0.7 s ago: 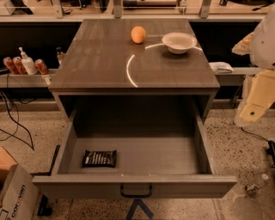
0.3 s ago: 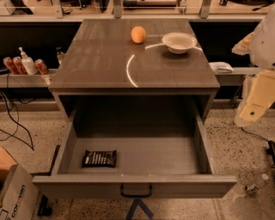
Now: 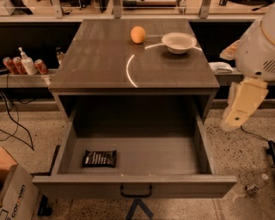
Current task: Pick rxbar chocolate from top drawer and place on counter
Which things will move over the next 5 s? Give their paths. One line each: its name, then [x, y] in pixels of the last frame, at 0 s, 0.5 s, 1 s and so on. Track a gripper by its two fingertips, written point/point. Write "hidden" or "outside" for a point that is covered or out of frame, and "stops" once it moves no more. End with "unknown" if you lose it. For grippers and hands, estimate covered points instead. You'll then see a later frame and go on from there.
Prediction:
robot gripper with yellow fingers: [224, 128]/[220, 56] [193, 139]/[191, 74] [177, 144]/[176, 82] [168, 145]/[168, 86] [149, 150]/[152, 93] [127, 155]/[133, 102] [114, 160]/[121, 110] [104, 164]/[112, 116] [96, 169]/[105, 123] [91, 173]/[102, 130] [92, 170]/[101, 139]

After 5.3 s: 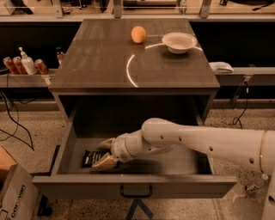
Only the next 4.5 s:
black rxbar chocolate bar: [100, 159] [101, 160] [105, 151] [110, 138] [115, 125] [121, 99] [127, 74] [124, 64] [122, 64] [121, 65]
robot gripper with yellow fingers: [93, 167]/[98, 147] [95, 162]/[99, 150] [101, 148]/[102, 142] [108, 132]/[107, 128] [113, 119]/[112, 114] [119, 91]/[118, 87] [123, 65]/[122, 62] [120, 56]/[120, 53] [117, 56]/[118, 53] [116, 57]/[117, 54]

